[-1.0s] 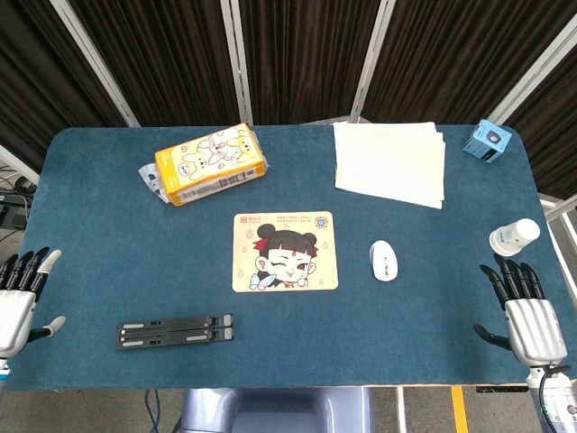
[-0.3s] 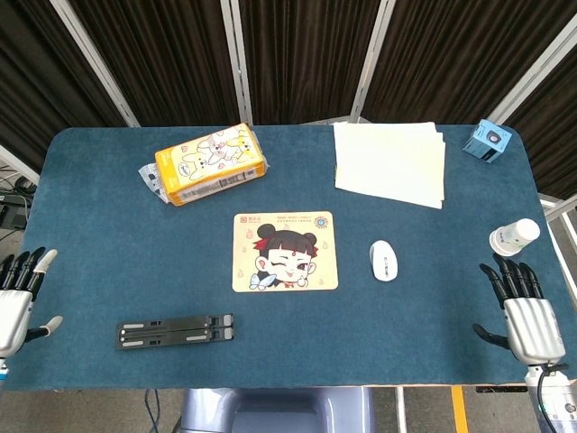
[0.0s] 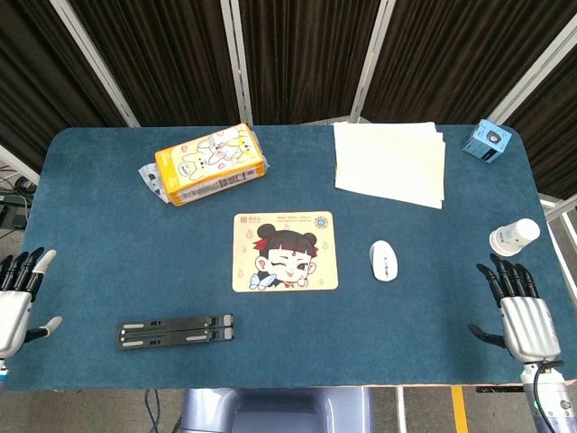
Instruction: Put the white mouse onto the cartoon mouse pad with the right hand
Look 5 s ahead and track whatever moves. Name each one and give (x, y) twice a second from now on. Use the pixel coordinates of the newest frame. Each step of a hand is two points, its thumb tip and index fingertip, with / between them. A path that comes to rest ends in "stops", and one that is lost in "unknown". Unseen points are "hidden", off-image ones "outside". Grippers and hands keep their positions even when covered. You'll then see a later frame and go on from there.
white computer mouse: (383, 261) (383, 261) (383, 261) (383, 261) (385, 257) (387, 255) (403, 248) (410, 244) (411, 238) stops
left robot hand: (60, 318)/(54, 251) (62, 318)/(57, 251) (62, 318)/(56, 250) (64, 318)/(58, 251) (66, 318)/(61, 252) (68, 319)/(63, 252) (70, 320)/(66, 253) (73, 322)/(69, 254) (74, 323)/(71, 255) stops
right robot hand: (470, 326)/(477, 264) (438, 313)/(448, 256) (398, 301)/(413, 246) (393, 287)/(413, 231) (372, 276)/(395, 226) (368, 268)/(393, 218) (393, 263)/(421, 215) (411, 257)/(435, 214) (412, 243)/(427, 209) (404, 252)/(412, 215) (397, 248)/(410, 212)

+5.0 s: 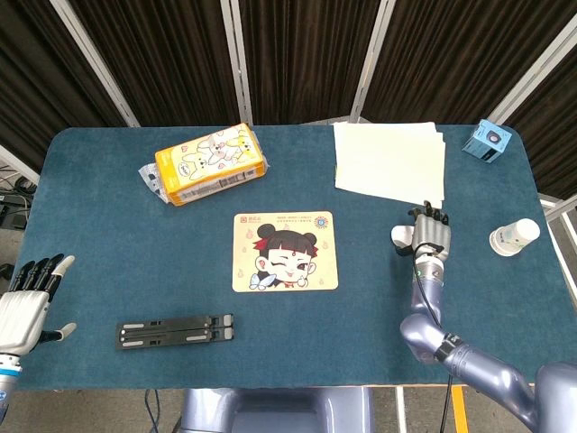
white computer mouse: (411, 238) (411, 238) (401, 235) (364, 227) (318, 234) (291, 244) (279, 261) (270, 272) (278, 262) (279, 255) (279, 254)
left robot hand: (76, 325)/(74, 257) (76, 325)/(75, 257) (77, 325)/(76, 257) (77, 324)/(76, 256) (76, 325)/(75, 258) (77, 327)/(75, 258) (75, 330)/(75, 262) (68, 343)/(73, 275) stops
right robot hand: (397, 248)/(410, 212) (401, 253)/(415, 219) (395, 248)/(406, 220) (362, 240)/(367, 210) (322, 248)/(316, 216) (301, 255)/(283, 227) (290, 269)/(267, 246) (282, 281)/(254, 261) (287, 274)/(259, 254) (288, 270)/(256, 243) (296, 256)/(264, 220)

